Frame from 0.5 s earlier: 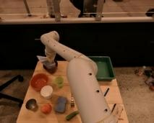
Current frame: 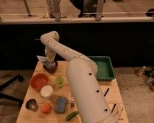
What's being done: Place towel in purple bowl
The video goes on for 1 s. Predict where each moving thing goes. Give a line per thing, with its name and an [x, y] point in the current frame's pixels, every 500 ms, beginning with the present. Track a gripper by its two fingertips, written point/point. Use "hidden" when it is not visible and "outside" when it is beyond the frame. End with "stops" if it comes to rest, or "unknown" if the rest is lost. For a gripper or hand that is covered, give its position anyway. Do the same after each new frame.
robot's right gripper: [50, 62]/[51, 61] [49, 63]/[52, 60] [47, 65]/[55, 57]

